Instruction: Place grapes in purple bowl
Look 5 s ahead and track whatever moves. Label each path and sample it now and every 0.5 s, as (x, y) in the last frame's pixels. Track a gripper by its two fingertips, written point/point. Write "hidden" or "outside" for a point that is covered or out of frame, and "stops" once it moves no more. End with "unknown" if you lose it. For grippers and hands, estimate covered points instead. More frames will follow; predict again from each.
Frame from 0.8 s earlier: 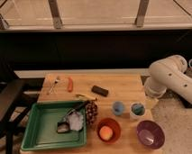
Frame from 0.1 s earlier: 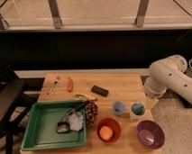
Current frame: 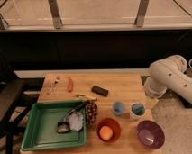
robot's right gripper: (147, 109)/(142, 92) (147, 109)/(142, 92) (147, 109)/(142, 92) (147, 109)/(142, 91) (136, 106)/(126, 90) (116, 108)/(101, 95) (112, 109)/(95, 97) (99, 110)/(82, 102) (95, 112)/(78, 106) (101, 112)/(85, 104) (101, 113)/(85, 105)

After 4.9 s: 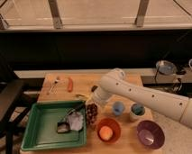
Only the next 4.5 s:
bunch of red grapes: (92, 113) (91, 114) (92, 115) (95, 110) (106, 109) (122, 112) (138, 116) (153, 125) (154, 130) (153, 131)
robot's right gripper: (101, 113)/(85, 105) (95, 112)/(88, 108) (93, 110)/(91, 110) (95, 104)/(94, 103) (103, 96)/(102, 95) (120, 100)/(119, 99) (141, 110)/(140, 108) (159, 121)/(158, 119) (160, 133)/(151, 117) (161, 138)/(147, 112)

